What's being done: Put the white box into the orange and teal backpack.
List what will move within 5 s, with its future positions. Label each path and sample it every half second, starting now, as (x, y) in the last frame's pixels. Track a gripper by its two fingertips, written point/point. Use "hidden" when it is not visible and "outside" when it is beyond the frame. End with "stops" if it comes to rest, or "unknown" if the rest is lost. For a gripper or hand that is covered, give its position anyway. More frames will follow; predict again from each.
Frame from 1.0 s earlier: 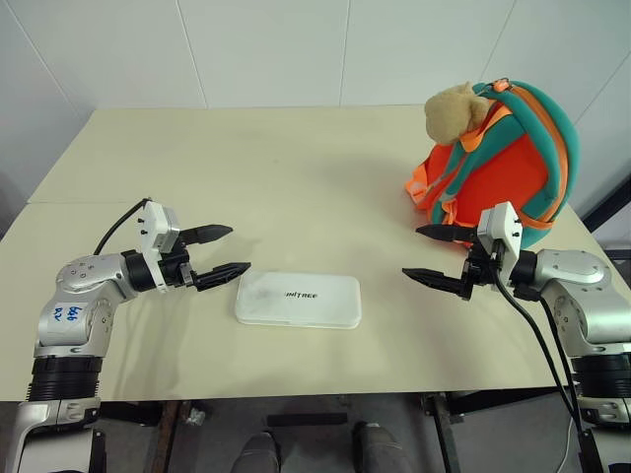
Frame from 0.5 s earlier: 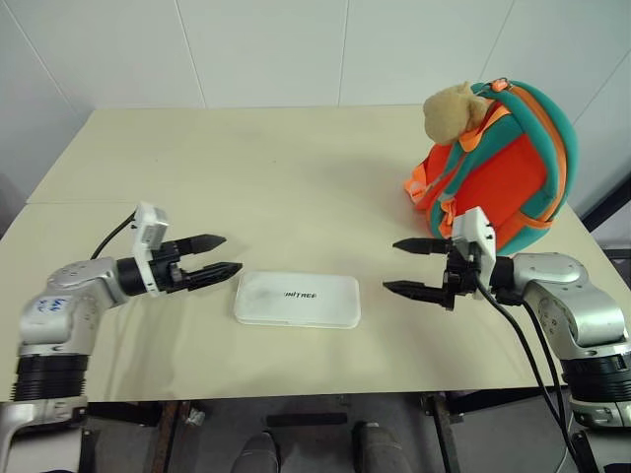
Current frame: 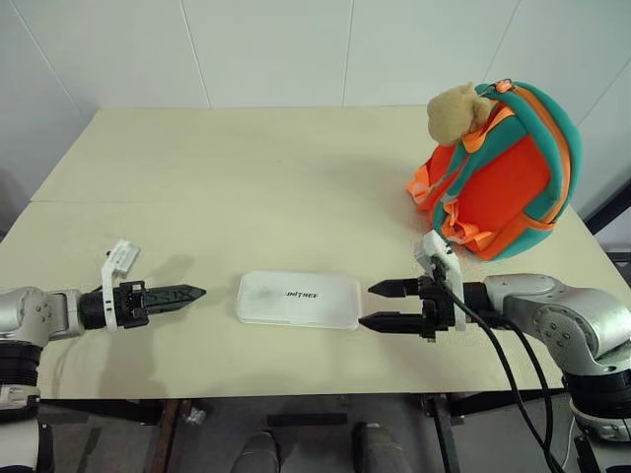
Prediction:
white box: (298, 300) (298, 300) (298, 300) (285, 300) (282, 300) (293, 286) (279, 281) (265, 277) (219, 255) (190, 229) (180, 201)
orange and teal backpack: (499, 172) (499, 172) (499, 172) (499, 172) (499, 172) (499, 172) (495, 168) (492, 163) (386, 194) (345, 227) (350, 234)
tan plush zipper charm: (455, 114) (455, 114) (455, 114) (455, 114) (455, 114) (455, 114) (455, 105) (456, 97) (330, 147) (297, 204) (321, 234)
left gripper: (201, 295)/(206, 292) (218, 310)/(225, 300) (236, 309)/(245, 296) (254, 306)/(264, 292) (260, 299)/(266, 290) (267, 288)/(272, 283) (256, 286)/(261, 281) (246, 284)/(249, 279) (203, 264)/(206, 258) (174, 246)/(176, 239) (160, 228)/(162, 219)
right gripper: (368, 290)/(358, 320) (367, 300)/(352, 325) (363, 295)/(348, 319) (347, 288)/(330, 312) (344, 283)/(327, 308) (419, 223)/(390, 239) (426, 186)/(406, 199) (434, 150)/(421, 158) (362, 199)/(348, 220) (348, 251)/(338, 275) (356, 265)/(348, 284)

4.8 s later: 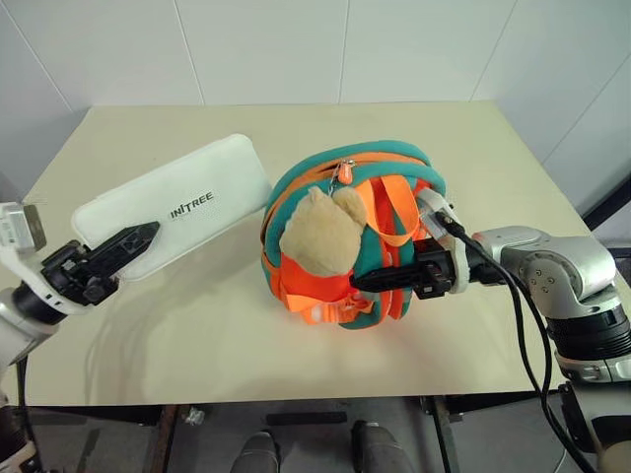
white box: (175, 207) (187, 191) (221, 233) hidden hidden hidden hidden hidden hidden hidden hidden
tan plush zipper charm: (322, 232) (319, 237) (317, 233) (317, 230) (315, 228) (310, 235) (312, 235) (320, 213) (229, 199) (247, 254) (256, 264)
left gripper: (158, 233)/(160, 224) (164, 222)/(167, 212) (196, 235)/(202, 245) (267, 222)/(272, 234) (311, 205)/(315, 225) (246, 173)/(251, 220) (299, 204)/(300, 270) (306, 200)/(310, 240) (218, 190)/(222, 214) (239, 248)/(244, 263) (236, 260)/(247, 284)
right gripper: (359, 263)/(351, 283) (352, 267)/(343, 286) (351, 264)/(342, 283) (345, 264)/(336, 281) (340, 263)/(330, 280) (340, 265)/(330, 282) (340, 260)/(330, 277) (338, 256)/(329, 272) (337, 258)/(328, 274) (338, 258)/(328, 275) (386, 252)/(370, 276)

